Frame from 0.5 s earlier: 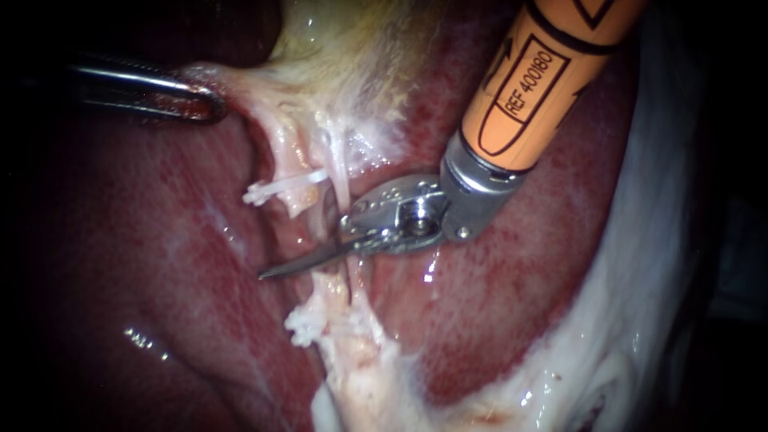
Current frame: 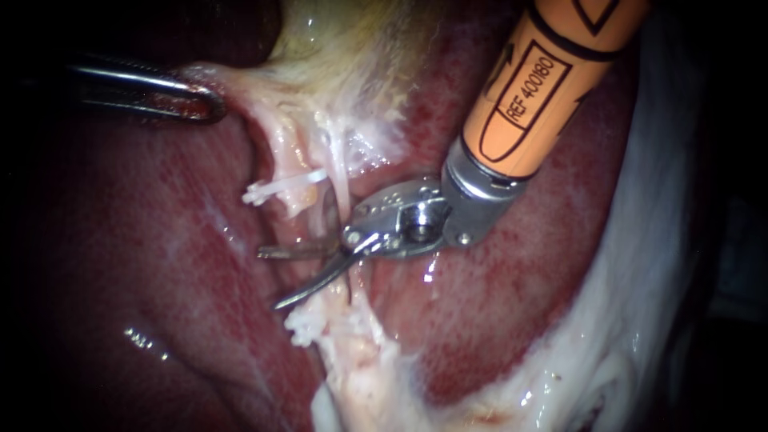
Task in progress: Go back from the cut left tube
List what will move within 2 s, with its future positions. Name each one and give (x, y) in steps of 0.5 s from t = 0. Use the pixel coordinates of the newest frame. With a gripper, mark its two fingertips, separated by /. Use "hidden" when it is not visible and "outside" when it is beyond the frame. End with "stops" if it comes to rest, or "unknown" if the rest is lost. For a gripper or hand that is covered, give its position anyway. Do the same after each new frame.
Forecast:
gallbladder with clipped duct: (332, 78) (332, 78) (334, 78) (345, 82) (356, 85)
left gripper (grasping forceps): (223, 106)/(220, 115) (223, 106)/(220, 115) (226, 107)/(222, 116) (246, 124)/(241, 134) (271, 148)/(265, 158)
right gripper (surgical scissors): (258, 252)/(274, 308) (332, 253)/(346, 316) (440, 221)/(446, 296) (480, 214)/(483, 288) (486, 214)/(490, 287)

